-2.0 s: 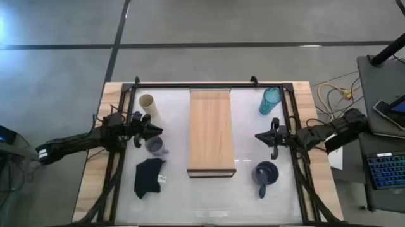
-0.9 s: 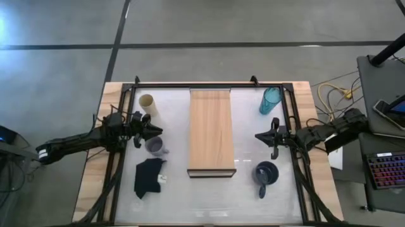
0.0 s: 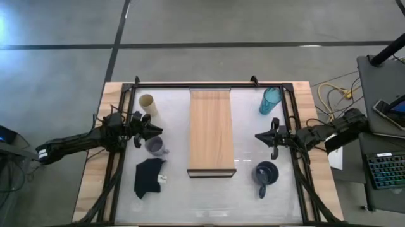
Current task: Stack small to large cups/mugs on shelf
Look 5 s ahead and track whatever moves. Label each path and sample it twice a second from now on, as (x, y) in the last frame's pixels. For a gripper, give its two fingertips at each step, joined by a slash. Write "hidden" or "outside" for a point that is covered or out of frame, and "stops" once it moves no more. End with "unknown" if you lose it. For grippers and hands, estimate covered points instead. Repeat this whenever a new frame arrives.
robot's left gripper: (162, 131)/(161, 133) (162, 131)/(161, 133) (162, 131)/(161, 133) (162, 131)/(161, 133) (162, 131)/(161, 133) (157, 125)/(156, 127) (151, 122)/(150, 124) (151, 122)/(150, 124) (154, 123)/(153, 125) (158, 125)/(157, 128) (150, 117)/(149, 119)
robot's right gripper: (255, 136)/(255, 136) (255, 135)/(255, 135) (265, 122)/(265, 122) (266, 122)/(266, 122) (278, 122)/(278, 122) (302, 127)/(302, 127) (290, 112)/(290, 112) (288, 111)/(288, 111) (272, 122)/(272, 122) (270, 119)/(270, 119) (286, 106)/(286, 106)

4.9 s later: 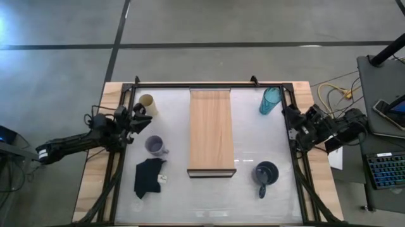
teal translucent tumbler: (270, 101) (270, 101) (270, 101) (270, 101) (270, 101) (270, 101) (270, 101) (270, 101) (270, 101) (263, 101) (256, 102)
robot's right gripper: (286, 107)/(286, 107) (284, 104)/(284, 104) (255, 95)/(255, 95) (260, 123)/(263, 120) (269, 132)/(274, 130) (286, 104)/(293, 106) (279, 100)/(287, 101) (276, 99)/(284, 99) (276, 101)/(282, 101) (277, 98)/(277, 98) (271, 95)/(271, 95)

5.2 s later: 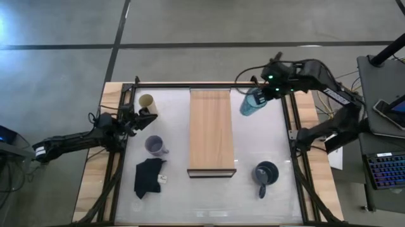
teal translucent tumbler: (252, 102) (224, 93) (214, 92) stops
robot's right gripper: (262, 95)/(262, 95) (231, 85)/(231, 85) (222, 85)/(222, 85) (222, 84)/(223, 84) (219, 84)/(222, 82) (218, 85)/(222, 83) (226, 82)/(231, 79) (246, 117)/(250, 113) (273, 152)/(280, 149) (271, 167)/(280, 162) (270, 169)/(279, 164)

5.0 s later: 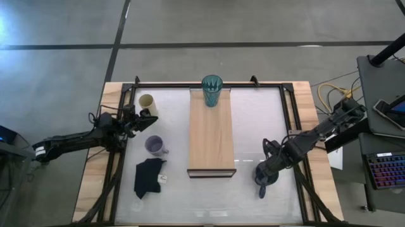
large dark blue mug: (265, 175) (265, 175) (265, 176) (255, 151) (223, 133) (219, 143) (218, 154) (217, 156) stops
robot's right gripper: (270, 169)/(279, 164) (271, 170)/(273, 169) (275, 168)/(275, 168) (265, 142)/(266, 142) (229, 127)/(229, 126) (220, 128)/(220, 127) (217, 141)/(217, 140) (213, 141)/(213, 141) (209, 146)/(208, 144) (208, 147)/(206, 144) (210, 138)/(208, 133)

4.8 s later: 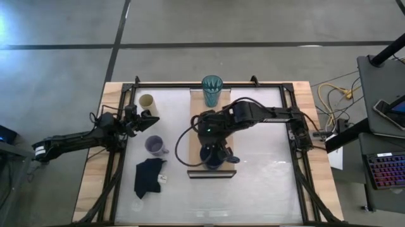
small lavender mug: (156, 146) (156, 146) (156, 146) (156, 146) (156, 146) (156, 146) (156, 146) (157, 148) (164, 138) (174, 125) (187, 121)
robot's left gripper: (159, 119)/(158, 120) (162, 120)/(162, 121) (145, 125)/(146, 127) (142, 135)/(144, 136) (145, 136)/(149, 138) (145, 139)/(150, 142) (152, 140)/(154, 142) (155, 144)/(155, 144) (159, 134)/(159, 134) (167, 115)/(167, 115) (179, 109)/(179, 109)
robot's right gripper: (208, 144)/(206, 140) (212, 121)/(212, 117) (216, 113)/(217, 108) (218, 111)/(219, 107) (224, 109)/(225, 105) (224, 108)/(225, 104) (224, 107)/(225, 104) (224, 107)/(225, 104) (225, 106)/(226, 103) (239, 99)/(241, 96) (264, 114)/(266, 112)

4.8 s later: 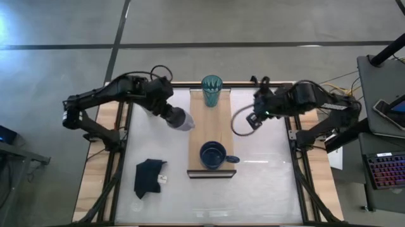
small lavender mug: (180, 120) (197, 123) (210, 126) (211, 130) stops
robot's left gripper: (173, 113)/(173, 113) (195, 112)/(195, 112) (200, 119)/(200, 119) (202, 124)/(202, 124) (202, 127)/(202, 127) (203, 126)/(204, 126) (204, 127)/(204, 128) (203, 126)/(205, 126) (189, 111)/(192, 112) (158, 103)/(161, 104) (138, 96)/(141, 96)
robot's right gripper: (254, 110)/(256, 108) (279, 116)/(281, 115) (276, 118)/(278, 116) (269, 121)/(270, 118) stops

